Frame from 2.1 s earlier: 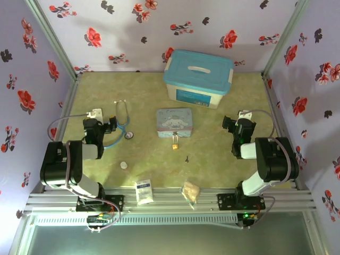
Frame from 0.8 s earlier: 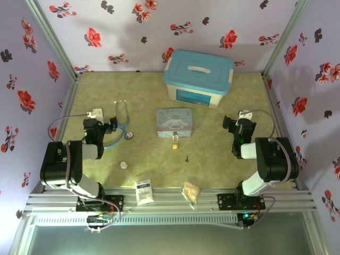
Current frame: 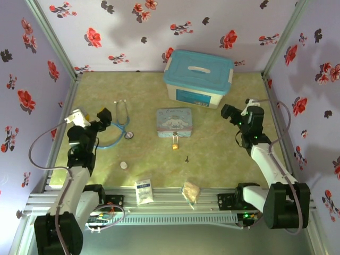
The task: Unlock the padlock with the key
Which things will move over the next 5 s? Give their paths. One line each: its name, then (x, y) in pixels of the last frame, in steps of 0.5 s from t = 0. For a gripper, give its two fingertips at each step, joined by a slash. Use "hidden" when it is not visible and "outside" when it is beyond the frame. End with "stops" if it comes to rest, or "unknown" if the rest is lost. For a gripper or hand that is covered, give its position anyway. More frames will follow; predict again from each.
robot's left gripper: (89, 114)/(105, 107) (132, 130)/(147, 130) (149, 146)/(163, 145) (153, 149)/(167, 147) (154, 149)/(168, 147) (153, 149)/(167, 147) (154, 149)/(169, 146) (165, 152)/(177, 148) (170, 151)/(176, 141) (170, 149)/(167, 135) (167, 148)/(164, 137)
robot's right gripper: (227, 107)/(243, 113) (191, 140)/(206, 141) (182, 160)/(195, 158) (187, 159)/(195, 159) (187, 160)/(193, 160) (187, 160)/(189, 160) (190, 162)/(190, 162) (190, 159)/(190, 159) (188, 154)/(188, 154) (171, 141)/(171, 141) (163, 147)/(163, 147)

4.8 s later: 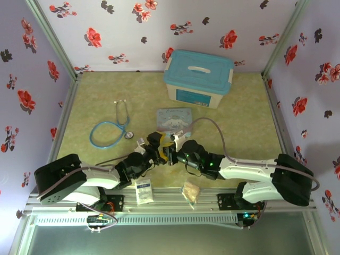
small metal key: hidden hidden (162, 144) (164, 139) (167, 133) (170, 130) (171, 131) (170, 133) (172, 136) (186, 138) (197, 142)
robot's left gripper: (169, 148)/(165, 134) (165, 147)/(163, 139) (160, 144)/(160, 143) (157, 133)/(157, 133) (166, 129)/(166, 129) (170, 129)/(170, 129) (171, 129)/(171, 129) (171, 130)/(171, 130) (162, 128)/(170, 130) (161, 139)/(172, 140) (169, 144)/(178, 145)
robot's right gripper: (163, 146)/(163, 146) (163, 147)/(163, 147) (163, 147)/(163, 147) (165, 144)/(178, 139) (170, 141)/(174, 134) (168, 141)/(168, 136) (167, 139)/(167, 136) (168, 138)/(168, 138) (170, 140)/(170, 140) (192, 140)/(192, 140) (198, 145)/(198, 145)

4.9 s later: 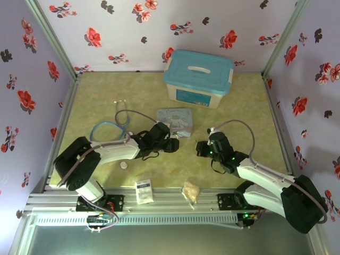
small metal key: (197, 142) (197, 144) (198, 145) (193, 147) (186, 150) (180, 150) (179, 149) stops
robot's left gripper: (168, 143)/(177, 144) (173, 146)/(180, 147) (175, 145)/(181, 145) (178, 144)/(181, 144) (175, 145)/(177, 145) (174, 144)/(175, 143) stops
robot's right gripper: (198, 144)/(198, 144) (198, 145)/(198, 145) (199, 148)/(199, 148) (196, 150)/(196, 150) (189, 152)/(189, 152) (180, 152)/(180, 152) stops

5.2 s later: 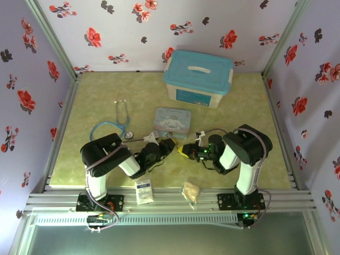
robot's right gripper: (179, 149)/(179, 149) (180, 148)/(180, 148) (181, 146)/(181, 146) (182, 144)/(182, 144) (179, 142)/(179, 142) (183, 144)/(184, 147) (183, 144)/(183, 145) (182, 144)/(182, 144) (182, 147)/(183, 149) (186, 143)/(190, 143) (183, 153)/(189, 150)

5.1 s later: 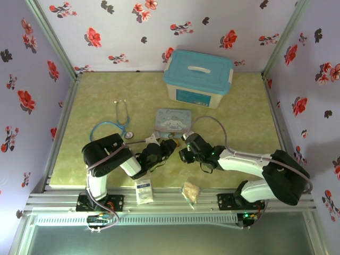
small metal key: (181, 147) hidden (179, 147) (180, 147) (177, 150) (175, 152) (170, 155) hidden hidden hidden hidden
robot's left gripper: (176, 143)/(177, 142) (177, 143)/(177, 142) (176, 143)/(177, 142) (176, 143)/(177, 142) (175, 146)/(175, 145) (174, 148)/(175, 147) (168, 148)/(170, 148) (165, 150)/(168, 150) (164, 153)/(168, 154) (166, 152)/(172, 155) (159, 145)/(174, 149)
robot's right gripper: (182, 153)/(188, 150) (177, 153)/(182, 149) (179, 148)/(180, 147) (178, 148)/(180, 148) (184, 144)/(190, 144) (188, 142)/(195, 142) (188, 142)/(194, 143) (188, 143)/(195, 143) (188, 143)/(195, 143) (188, 142)/(195, 143) (187, 146)/(194, 147)

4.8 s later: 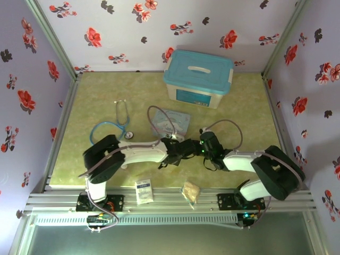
brass padlock: hidden (167, 144) (166, 144) (166, 144) (167, 144) (169, 145) (170, 147) (170, 150) (170, 149) (171, 146) (176, 144)
robot's left gripper: (166, 151)/(173, 155) (151, 143)/(168, 143) (145, 147)/(161, 144) (143, 145)/(158, 141) (141, 144)/(156, 140) (140, 124)/(158, 122) (148, 119)/(162, 120) (152, 121)/(163, 122) (153, 122)/(164, 122) (154, 122)/(164, 122) (156, 122)/(165, 123)
robot's right gripper: (189, 144)/(195, 145) (175, 151)/(190, 150) (162, 149)/(172, 148) (165, 150)/(172, 149) (167, 149)/(171, 149) (169, 149)/(171, 150) (170, 148)/(171, 149) (169, 146)/(169, 147) (171, 142)/(172, 143) (174, 138)/(175, 139) (181, 138)/(181, 139)

